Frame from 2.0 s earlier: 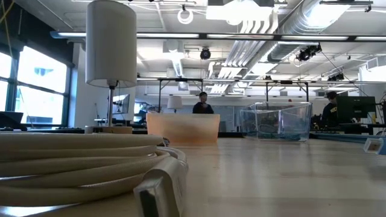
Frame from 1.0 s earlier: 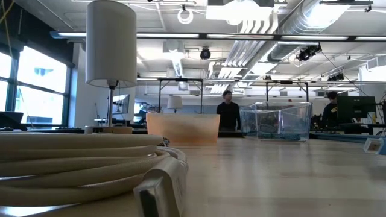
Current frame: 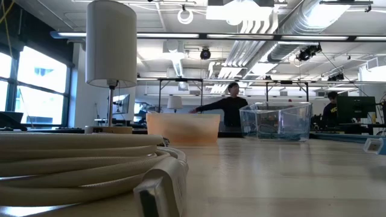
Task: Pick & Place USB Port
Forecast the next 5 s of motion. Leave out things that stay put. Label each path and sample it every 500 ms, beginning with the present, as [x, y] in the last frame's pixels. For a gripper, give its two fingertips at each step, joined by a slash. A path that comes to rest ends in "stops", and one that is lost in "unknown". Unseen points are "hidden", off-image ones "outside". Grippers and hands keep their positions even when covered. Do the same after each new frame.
teal coiled cable: hidden hidden [345, 16] [280, 6] [266, 19] [264, 40] [271, 77] [282, 134] [280, 136] stops
robot's left gripper: [150, 1]/outside [150, 1]/outside [149, 1]/outside outside outside outside outside outside outside outside outside
robot's right gripper: outside outside [372, 23]/[372, 23] [269, 13]/[269, 13] [273, 31]/[273, 32] [268, 51]/[268, 51] [284, 79]/[284, 79] [285, 93]/[289, 93] [266, 85]/[272, 87] [250, 17]/[246, 30] outside

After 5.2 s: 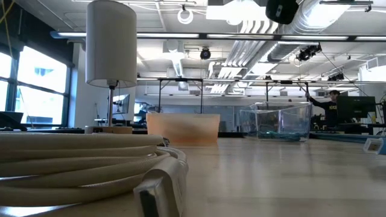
robot's right gripper: outside outside outside outside outside outside outside outside outside/[341, 16] outside/[374, 52] outside

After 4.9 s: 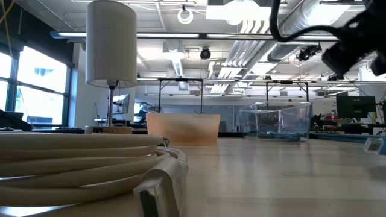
light blue coiled USB cable: [376, 146] [376, 146] [376, 145] [375, 149] [317, 21] [290, 9] [274, 5] [265, 3] [252, 3] [241, 4] [232, 6]
robot's right gripper: outside outside outside outside [292, 30]/[292, 31] outside outside outside outside outside outside

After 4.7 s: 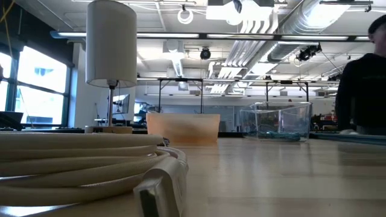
light blue coiled USB cable: [237, 5] [228, 7] [226, 7] [219, 8] [212, 11] [197, 20] [182, 29] [181, 70] [187, 92] [189, 109] [189, 115]
robot's left gripper: outside outside outside outside outside [194, 1]/[194, 0] [175, 29]/[175, 29] [171, 69]/[171, 69] [172, 84]/[172, 84] [174, 87]/[169, 88] [180, 65]/[175, 63]

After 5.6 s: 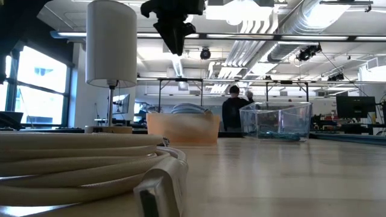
black and white braided cable: [134, 142] [134, 142] [134, 142] [134, 142] [134, 142] [134, 142] [134, 142] [134, 142] [134, 142] [134, 142] [136, 129]
robot's left gripper: [179, 56]/[174, 54] [179, 56]/[175, 54] [170, 31]/[163, 26] outside outside [115, 8]/outside [88, 60]/[70, 54] [125, 91]/[110, 86] [119, 120]/[105, 114] [115, 144]/[99, 144] [95, 152]/[94, 152]

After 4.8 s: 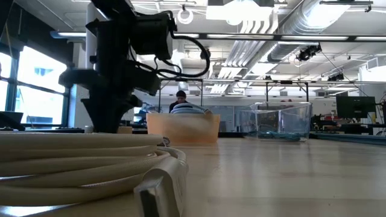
black and white braided cable: [134, 142] [138, 116] hidden hidden hidden hidden hidden hidden hidden hidden [271, 7]
robot's left gripper: [97, 155]/[94, 155] [140, 90]/[140, 90] outside outside outside outside outside outside outside outside outside
robot's right gripper: outside outside outside outside outside outside outside outside outside outside [254, 23]/[254, 24]

